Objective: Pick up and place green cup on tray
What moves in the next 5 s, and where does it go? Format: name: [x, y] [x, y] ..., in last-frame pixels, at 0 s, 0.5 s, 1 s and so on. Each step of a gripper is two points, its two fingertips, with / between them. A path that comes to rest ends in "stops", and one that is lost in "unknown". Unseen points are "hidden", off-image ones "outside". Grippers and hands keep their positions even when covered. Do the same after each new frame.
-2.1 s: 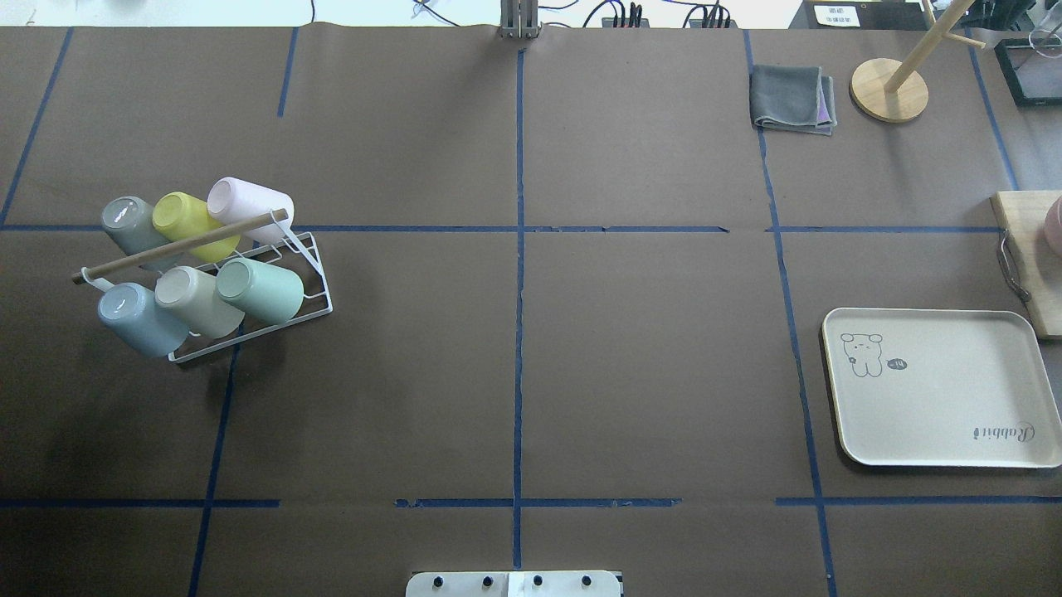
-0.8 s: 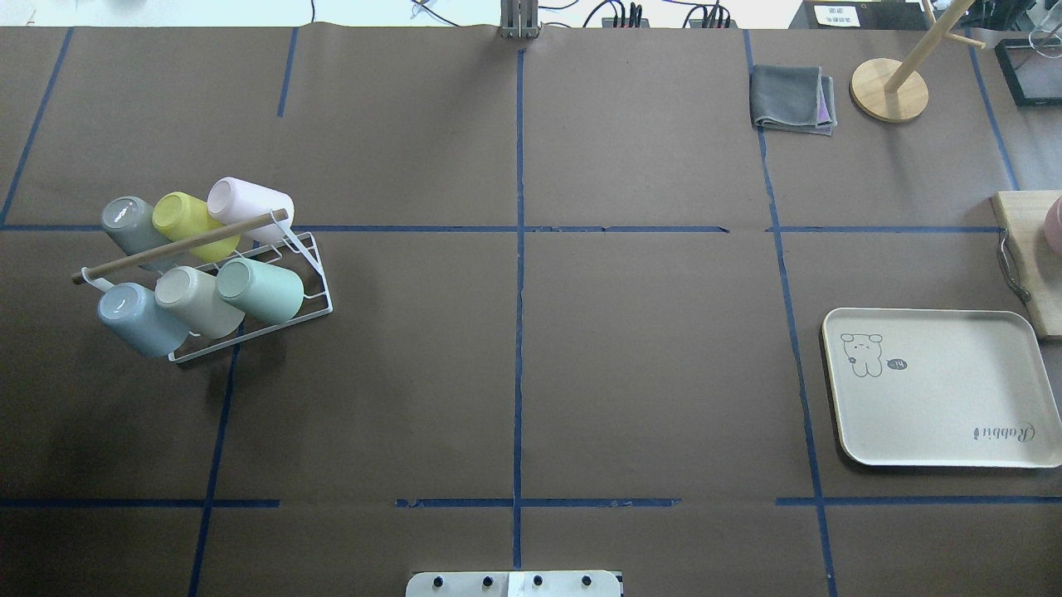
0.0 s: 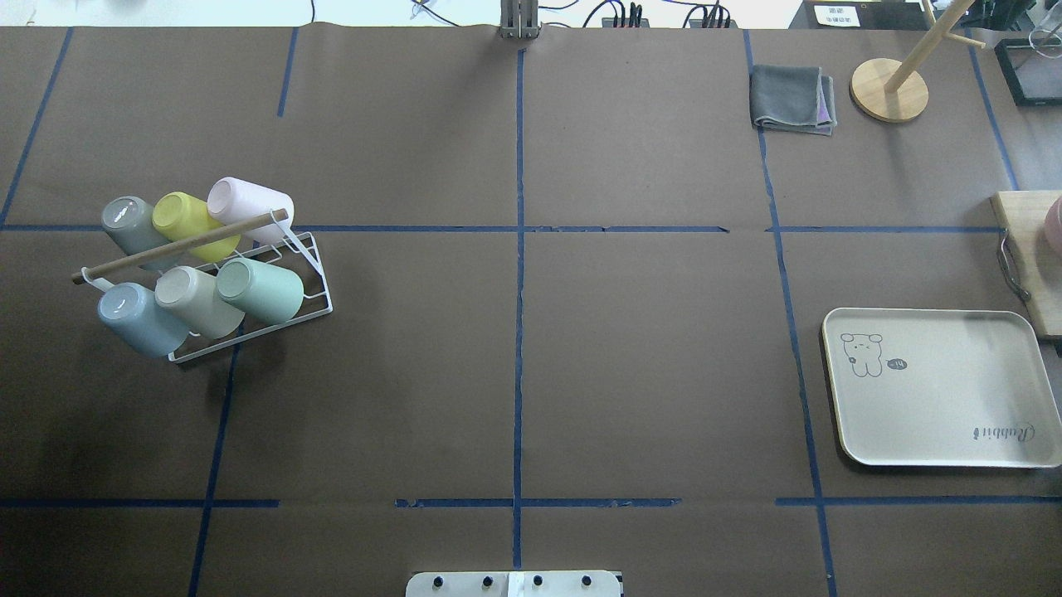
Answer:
cream rectangular tray with rabbit print: [943, 388] [943, 388] [943, 388] [943, 388] [943, 388] [943, 388] [938, 389] [903, 381] [775, 352] [628, 345] [527, 369]
robot's right gripper: [1056, 354]/outside [1042, 370]/outside [1024, 374]/outside [1019, 379]/outside [1020, 383]/[1059, 381] [1022, 386]/[1057, 384] [1038, 387]/[1042, 386] [1006, 364]/[1009, 363] [884, 338]/[886, 338] [718, 346]/[721, 347] [629, 371]/[632, 372]

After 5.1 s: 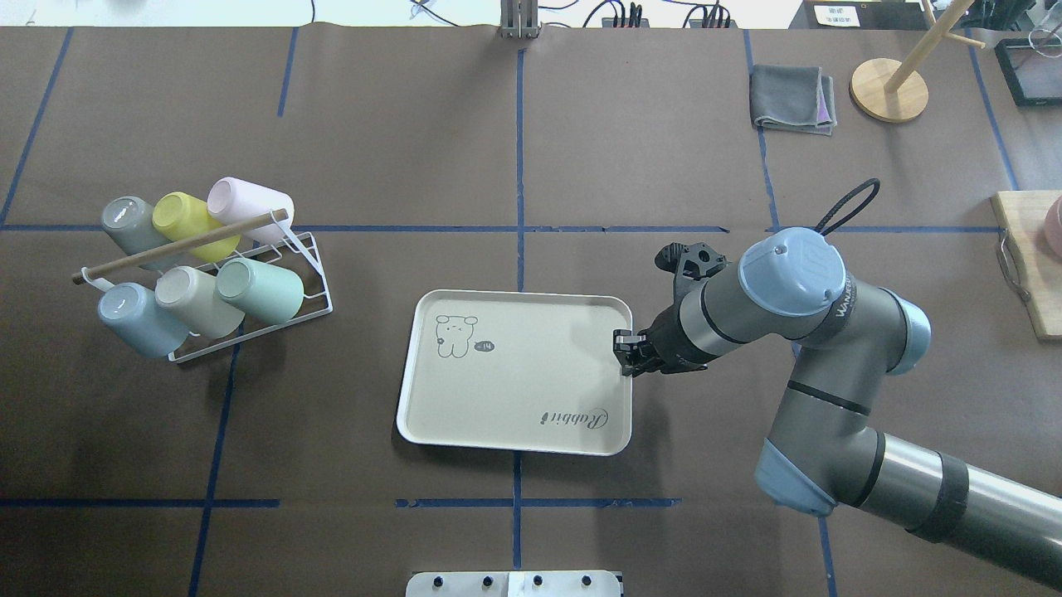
robot's left gripper: outside outside outside outside [13, 194]/[61, 253] [164, 213]/[203, 287] [230, 248]/[251, 326] [278, 275]/[264, 347] [298, 268]/[256, 325] [297, 281]/[245, 327] [300, 290]/[245, 332]
robot's right gripper: [627, 372]/[630, 373] [623, 373]/[626, 374] [632, 349]/[655, 354] [707, 303]/[763, 319] [806, 303]/[863, 314] [831, 308]/[890, 318] [854, 300]/[913, 309] [959, 295]/[1021, 293] outside outside outside

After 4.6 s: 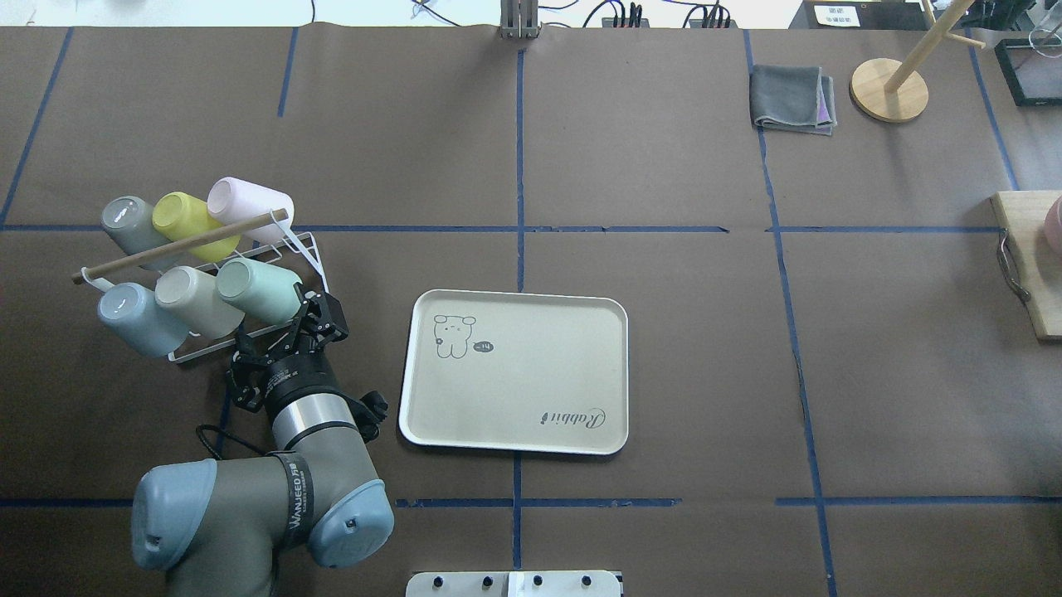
mint green cup: [261, 290] [261, 290] [261, 290] [260, 288] [258, 287] [254, 283] [247, 275] [241, 267] [191, 253] [226, 259] [297, 274]
robot's left gripper: [298, 287]/[244, 331] [301, 289]/[245, 330] [298, 283]/[246, 324] [299, 269]/[248, 309] [293, 263]/[245, 302] [288, 259]/[242, 297] [285, 258]/[243, 293] [270, 245]/[235, 276] [226, 228]/[191, 263] [240, 224]/[230, 271] [321, 240]/[356, 283]

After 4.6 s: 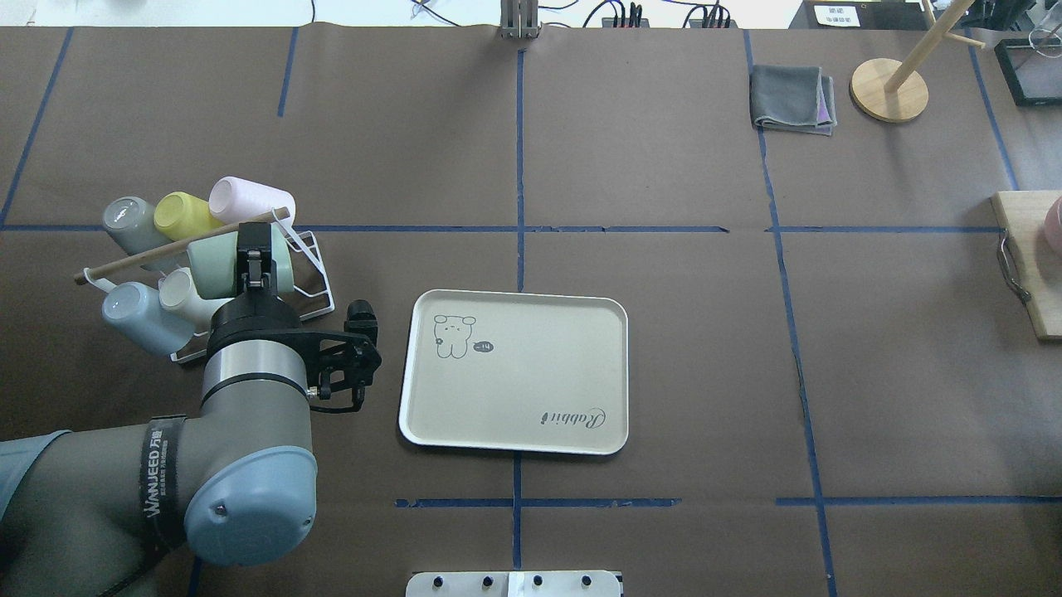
mint green cup: [239, 262] [318, 279] [398, 295] [477, 312] [489, 317] [487, 323] [489, 331] [504, 338] [513, 342] stops
robot's left gripper: [258, 227]/[259, 275] [352, 251]/[394, 288] [427, 279]/[475, 300] [463, 299]/[508, 318] [471, 304]/[515, 322] [469, 309]/[512, 327] [472, 318]/[514, 335] [489, 324]/[531, 341] [496, 329]/[538, 347] stops

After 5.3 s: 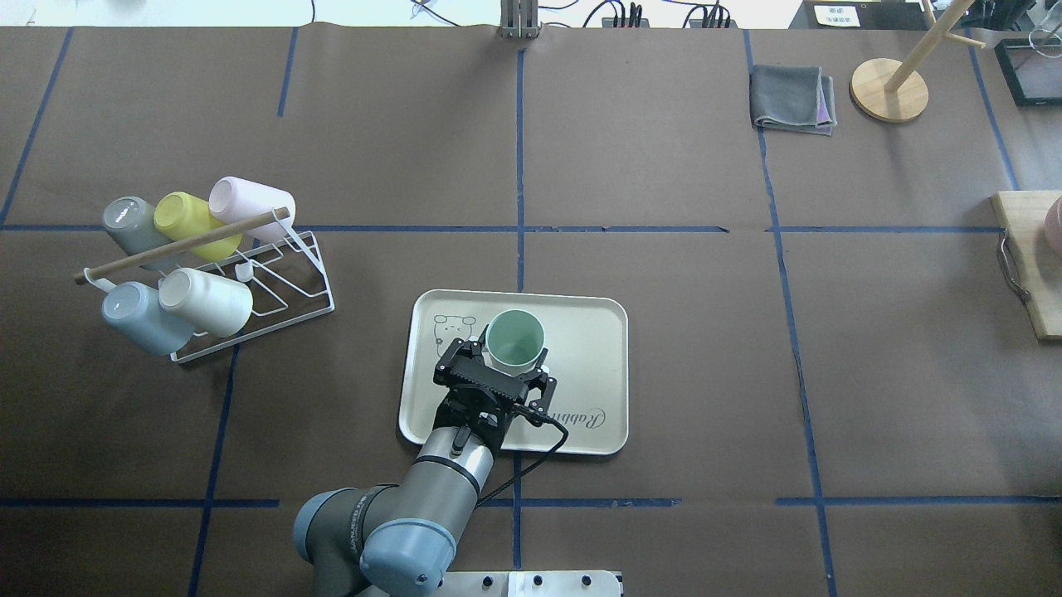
robot's left gripper: [492, 330]/[541, 352] [491, 332]/[540, 354] [486, 336]/[538, 359] [489, 328]/[550, 356] [500, 310]/[565, 342] [492, 265]/[565, 303] [414, 167]/[492, 200] [355, 99]/[435, 135] [297, 77]/[373, 116] [171, 77]/[247, 111] outside/[46, 158]

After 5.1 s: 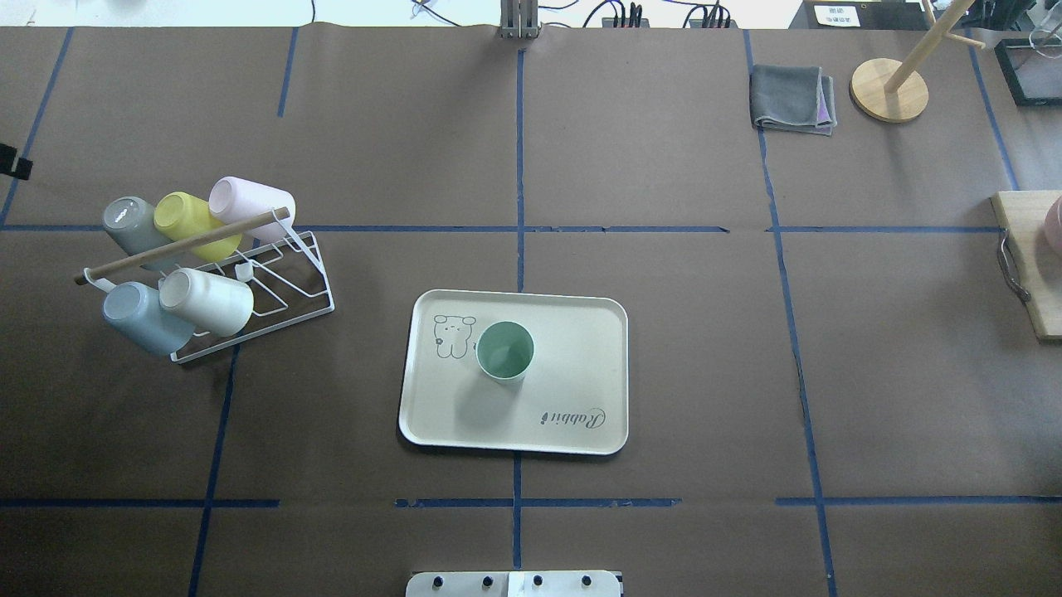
robot's left gripper: outside/[24, 168] outside outside outside outside outside outside outside stops

